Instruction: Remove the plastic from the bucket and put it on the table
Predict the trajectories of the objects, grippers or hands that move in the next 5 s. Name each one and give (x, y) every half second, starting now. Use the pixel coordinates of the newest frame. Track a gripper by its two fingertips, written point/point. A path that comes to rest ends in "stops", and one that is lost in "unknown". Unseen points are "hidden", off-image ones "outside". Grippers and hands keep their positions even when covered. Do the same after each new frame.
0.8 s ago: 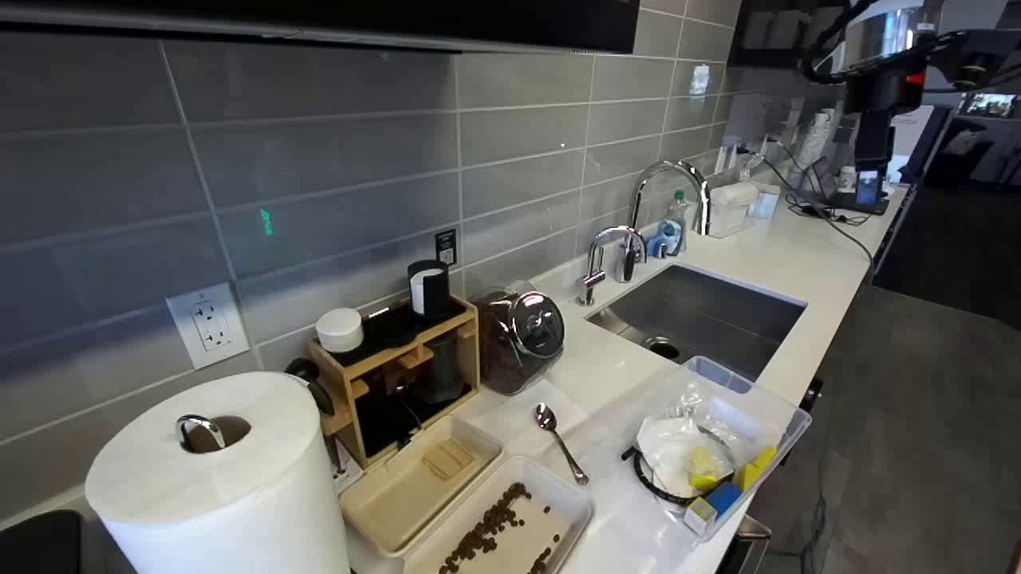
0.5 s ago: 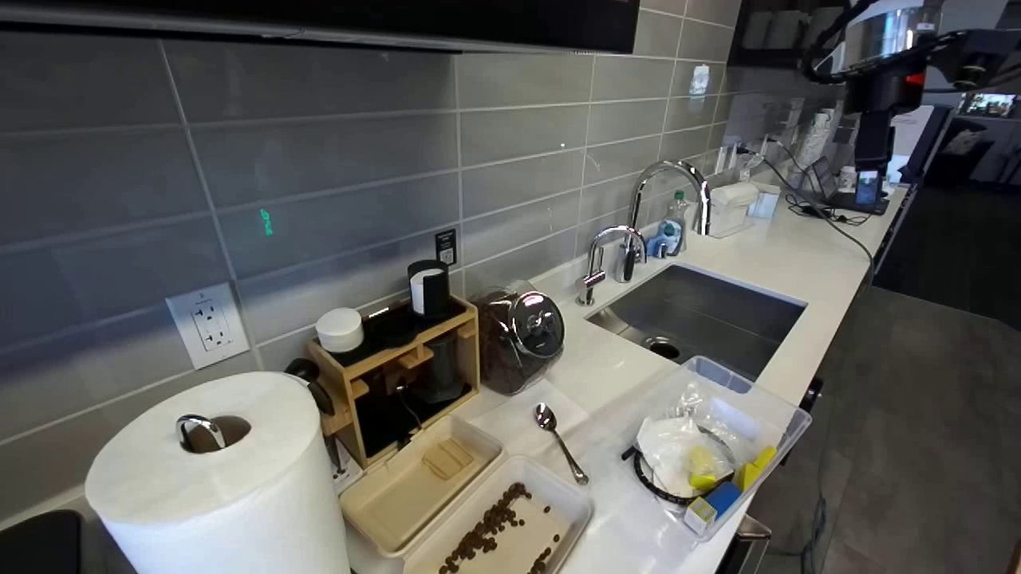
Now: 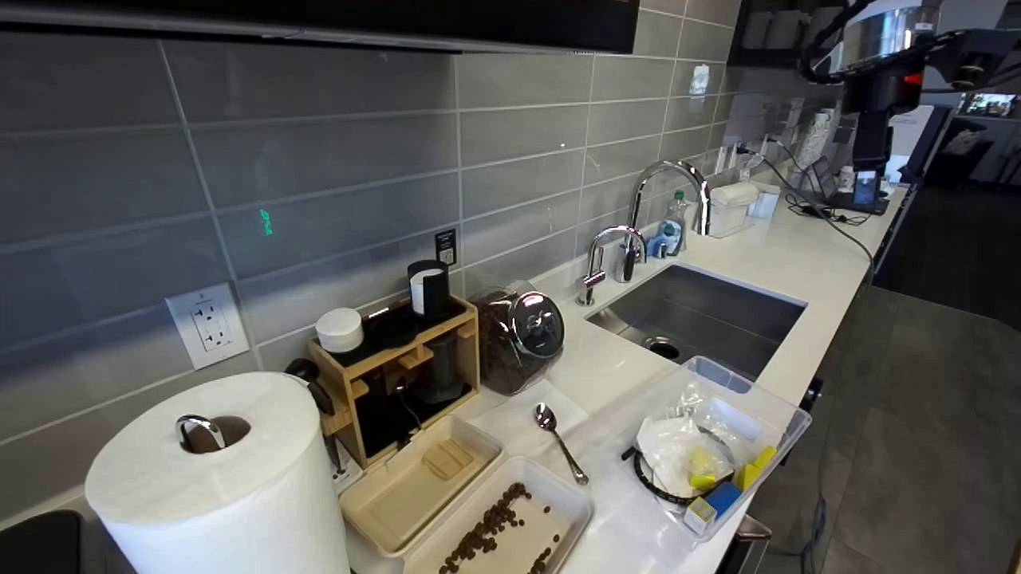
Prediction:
gripper: (869, 207)/(866, 206) (818, 240)/(809, 240) (772, 299)/(748, 307) (746, 352)/(710, 370) (751, 393)/(711, 413) (745, 396)/(706, 416) (715, 410)/(674, 425) (690, 421)/(648, 432) (674, 423)/(632, 436) (660, 434)/(626, 446) (647, 433)/(637, 437)

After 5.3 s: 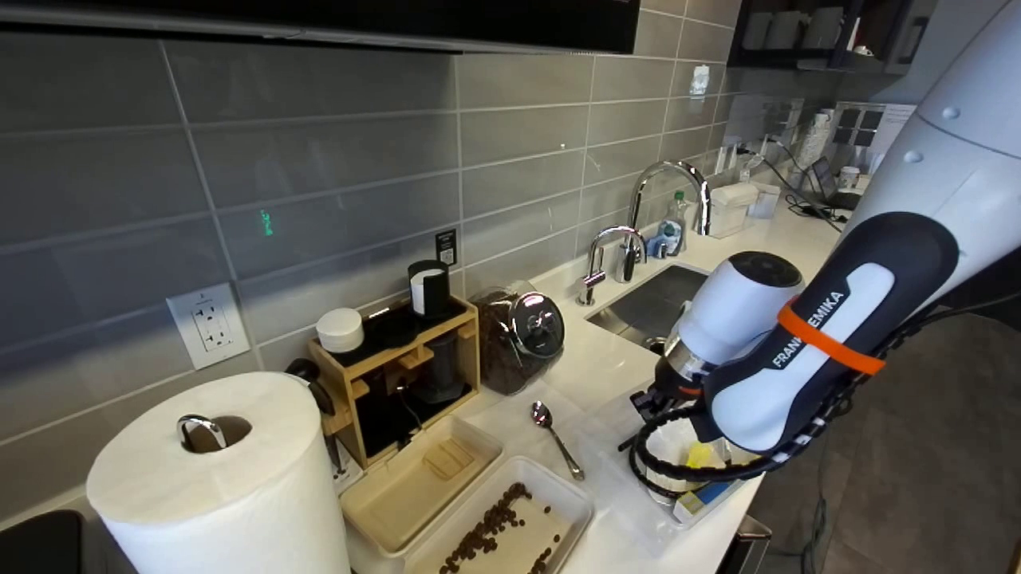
clear plastic bag: (688, 437) (691, 380) (663, 319) (601, 275) (598, 301) (600, 329) (594, 345) (588, 362) (589, 367) stops
gripper: (646, 421)/(645, 421) (656, 376)/(656, 377) (631, 315)/(631, 315) (622, 303)/(622, 303) (655, 311)/(655, 312) (649, 348)/(649, 348) (628, 364)/(627, 374) (627, 342)/(619, 374) (650, 325)/(632, 350) (688, 324)/(674, 340) (743, 275)/(726, 284)

